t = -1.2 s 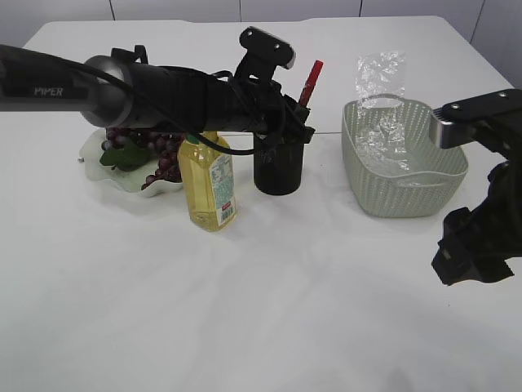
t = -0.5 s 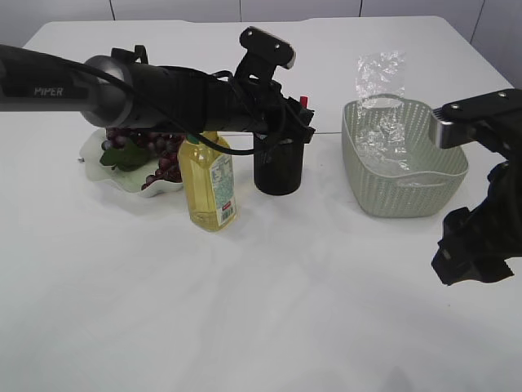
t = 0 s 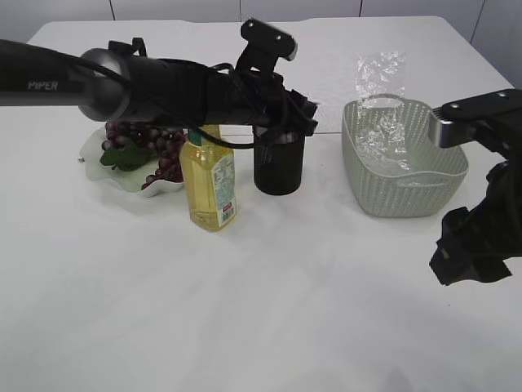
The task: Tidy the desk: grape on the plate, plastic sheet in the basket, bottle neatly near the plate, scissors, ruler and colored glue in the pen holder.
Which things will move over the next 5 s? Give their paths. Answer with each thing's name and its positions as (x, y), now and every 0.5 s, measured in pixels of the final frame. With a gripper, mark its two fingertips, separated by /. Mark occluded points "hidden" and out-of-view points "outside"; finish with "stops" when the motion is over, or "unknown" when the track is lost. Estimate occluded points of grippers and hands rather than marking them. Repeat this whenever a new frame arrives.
robot's left gripper: (298, 101)/(313, 109) (298, 26)/(316, 34) outside (341, 55)/(359, 68) (313, 140)/(325, 157) (153, 128)/(181, 146) (4, 94)/(48, 105) outside outside stops
robot's right gripper: (441, 274)/(484, 255) (440, 274)/(483, 255) (440, 274)/(483, 255) (440, 274)/(483, 255) (440, 274)/(483, 255) (435, 268)/(479, 249) (454, 247)/(499, 234) (467, 240)/(515, 235) outside outside outside

